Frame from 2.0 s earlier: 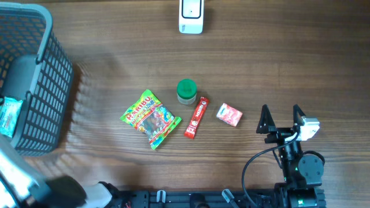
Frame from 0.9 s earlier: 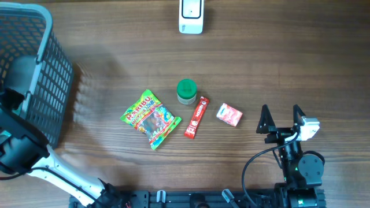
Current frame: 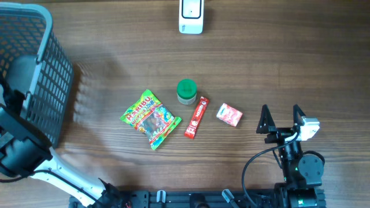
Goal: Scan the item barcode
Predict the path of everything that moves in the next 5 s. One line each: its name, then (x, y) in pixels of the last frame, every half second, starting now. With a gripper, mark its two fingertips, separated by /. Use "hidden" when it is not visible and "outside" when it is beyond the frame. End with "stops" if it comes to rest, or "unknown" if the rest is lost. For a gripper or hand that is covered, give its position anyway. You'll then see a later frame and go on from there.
light teal packet: hidden hidden (123, 58) hidden (136, 101) (136, 102) (136, 105) stops
green Haribo bag: (151, 119) (151, 119) (151, 119) (151, 119) (162, 119) (165, 118) stops
robot's left gripper: (22, 118)/(22, 118) outside (122, 71)/(122, 71) (126, 118)/(126, 118) (136, 110)/(137, 109) (139, 109)/(142, 107) (124, 109)/(141, 98) (134, 100)/(135, 100) (138, 110)/(138, 110) (127, 94)/(127, 94) (130, 129)/(130, 129)

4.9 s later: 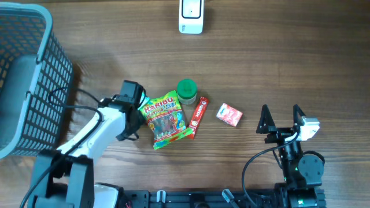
robot's left gripper: (130, 128)/(130, 128) (130, 111)/(130, 111) (123, 112)/(123, 112) (126, 115)/(129, 113) (64, 45)/(93, 25) outside/(36, 4) outside/(23, 17) outside/(16, 23) stops
robot's right gripper: (266, 105)/(294, 106) (266, 105)/(294, 106) (266, 105)/(294, 106) (266, 105)/(294, 106) (263, 106)/(290, 105) (234, 125)/(252, 112) (195, 126)/(216, 113) (187, 108)/(204, 85) (183, 96)/(196, 73) (183, 100)/(194, 78) (180, 94)/(189, 78)

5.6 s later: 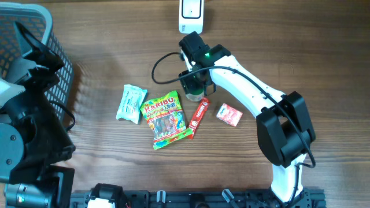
green-lidded jar: (194, 89) (196, 90) (197, 91) (197, 91) (197, 91) (197, 90) (198, 99) (185, 113) (162, 129) (148, 103) (162, 46)
robot's left gripper: outside/(17, 24) outside/(18, 23) outside/(9, 35) outside/(7, 42) stops
robot's right gripper: (185, 86)/(203, 80) (183, 74)/(213, 74) (187, 80)/(215, 78) (183, 87)/(210, 86) (186, 99)/(211, 98) (188, 98)/(205, 97) (196, 107)/(214, 105) (173, 119)/(192, 121) (153, 142)/(172, 142) (130, 113)/(146, 112) (154, 48)/(171, 48)

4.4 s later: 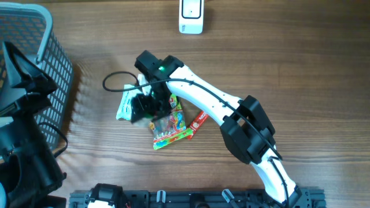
green-lidded jar: (145, 115) (160, 57) hidden hidden hidden hidden (358, 64) (351, 89) (352, 87) (352, 86) (351, 84)
robot's left gripper: outside/(7, 42) outside/(7, 42) outside/(8, 42) outside/(8, 42) outside/(6, 42) outside outside outside outside outside outside
robot's right gripper: (133, 121)/(150, 120) (146, 64)/(163, 63) outside outside/(195, 1) (183, 4)/(201, 6) (293, 2)/(312, 13) (350, 59)/(362, 75) (340, 85)/(350, 102) (342, 68)/(356, 92) (289, 48)/(312, 72) (228, 106)/(249, 118)

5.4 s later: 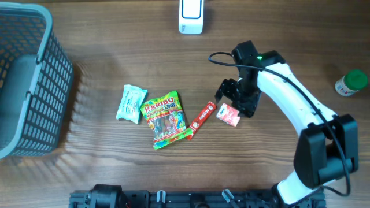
pink tissue pack: (230, 115) (230, 115) (232, 118) (233, 117) (214, 110) (198, 102) (194, 93) hidden (179, 39) (179, 48) hidden
robot's right gripper: (217, 102)/(237, 114) (214, 100)/(230, 108) (221, 108)/(234, 114) (228, 112)/(228, 112) (214, 97)/(215, 98) (182, 87)/(182, 87) (196, 87)/(196, 87) (185, 33)/(185, 34) outside (190, 11)/(190, 11) (166, 48)/(188, 48)

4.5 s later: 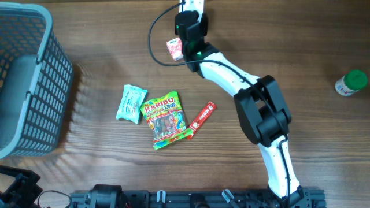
pink tissue pack: (179, 48) hidden (179, 48) (178, 48) (178, 48) (180, 38) hidden (202, 6) (222, 12) (249, 21) hidden
robot's left gripper: outside outside outside outside outside outside outside outside outside outside outside/(2, 140)
robot's right gripper: (190, 11)/(190, 11) (166, 48)/(188, 48) (179, 45)/(193, 60) (178, 45)/(189, 62) (175, 54)/(178, 57) (179, 51)/(179, 52) outside (203, 8)/(204, 8) (209, 19)/(210, 19) (269, 37)/(270, 38) (327, 76)/(331, 79)

